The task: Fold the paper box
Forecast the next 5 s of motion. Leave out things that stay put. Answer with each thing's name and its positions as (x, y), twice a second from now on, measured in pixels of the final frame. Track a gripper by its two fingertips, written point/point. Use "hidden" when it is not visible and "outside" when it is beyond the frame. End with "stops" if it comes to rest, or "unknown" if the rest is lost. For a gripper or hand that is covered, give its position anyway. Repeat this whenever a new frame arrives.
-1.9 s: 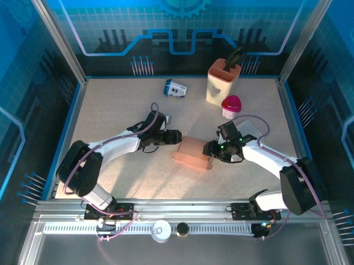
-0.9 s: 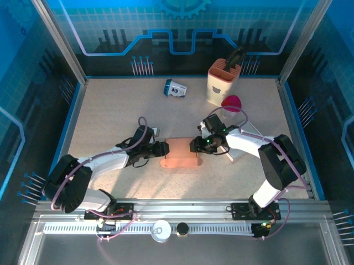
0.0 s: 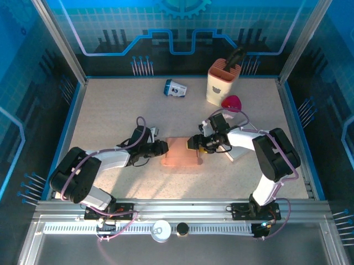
pink paper box: (181, 151) (179, 149) (178, 148) (182, 147) (188, 147) (189, 151) (189, 153) (188, 156) (186, 159) (185, 160) (183, 161)
robot's left gripper: (165, 149)/(168, 148) (161, 147)/(163, 146) (161, 147)/(167, 146) (176, 149)/(184, 161) (176, 143)/(181, 157) (180, 142)/(183, 157) (182, 149)/(183, 157) (181, 155)/(182, 164) (179, 161)/(181, 170) (179, 160)/(181, 169) (179, 158)/(182, 168)
robot's right gripper: (187, 148)/(197, 151) (184, 148)/(193, 151) (183, 144)/(187, 148) (191, 139)/(193, 145) (194, 142)/(196, 148) (196, 145)/(198, 153) (196, 147)/(198, 155) (215, 136)/(217, 148) (215, 161)/(220, 168) (203, 160)/(210, 168) (197, 157)/(203, 165)

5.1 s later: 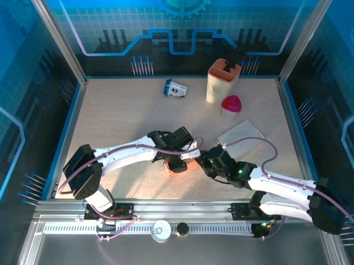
robot's right gripper: (196, 157)/(201, 164) (196, 157)/(199, 162) (215, 140)/(220, 143) (204, 145)/(208, 144) (199, 152)/(204, 150) (200, 156)/(205, 154) (200, 157)/(204, 155) (201, 155)/(202, 154) stops

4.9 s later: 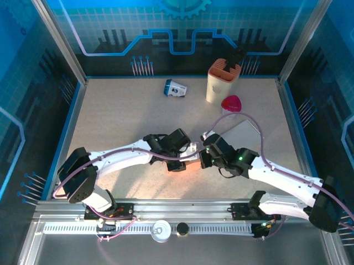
robot's left gripper: (181, 158)/(183, 166) (181, 154)/(184, 164) (181, 152)/(185, 163) (171, 144)/(178, 153) (157, 155)/(164, 159) (161, 157)/(166, 160) (163, 159)/(166, 160) (165, 159)/(165, 160) (166, 158)/(167, 159) stops

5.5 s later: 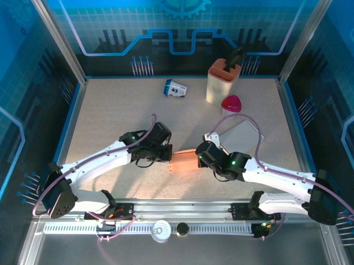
robot's left gripper: (169, 157)/(169, 157) (169, 157)/(170, 157) (169, 158)/(169, 158) (171, 161)/(171, 161) (171, 162)/(171, 162) (170, 163)/(175, 164) (163, 158)/(171, 157) (168, 161)/(173, 161) (172, 160)/(173, 160) (174, 163)/(174, 163) (170, 164)/(175, 164)
robot's right gripper: (204, 153)/(204, 153) (204, 153)/(204, 153) (203, 155)/(205, 154) (207, 155)/(216, 162) (203, 155)/(207, 167) (204, 157)/(206, 165) (204, 158)/(206, 165) (204, 159)/(206, 164) (203, 158)/(207, 169) (196, 154)/(201, 169) (189, 150)/(191, 160)

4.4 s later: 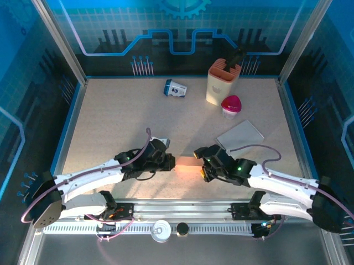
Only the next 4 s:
pink paper box: (190, 165) (184, 161) (173, 149) stops
robot's left gripper: (173, 162)/(174, 162) (172, 164)/(175, 164) (166, 159)/(172, 160) (160, 157)/(167, 157) (149, 152)/(158, 150) (130, 144)/(148, 140) (107, 137)/(128, 135) (110, 130)/(129, 128) (112, 123)/(130, 122)
robot's right gripper: (196, 155)/(202, 170) (190, 151)/(193, 162) (180, 151)/(182, 158) (181, 149)/(188, 160) (188, 148)/(204, 152) (234, 131)/(255, 135) (248, 141)/(269, 144) (237, 134)/(256, 134) (236, 125)/(256, 126)

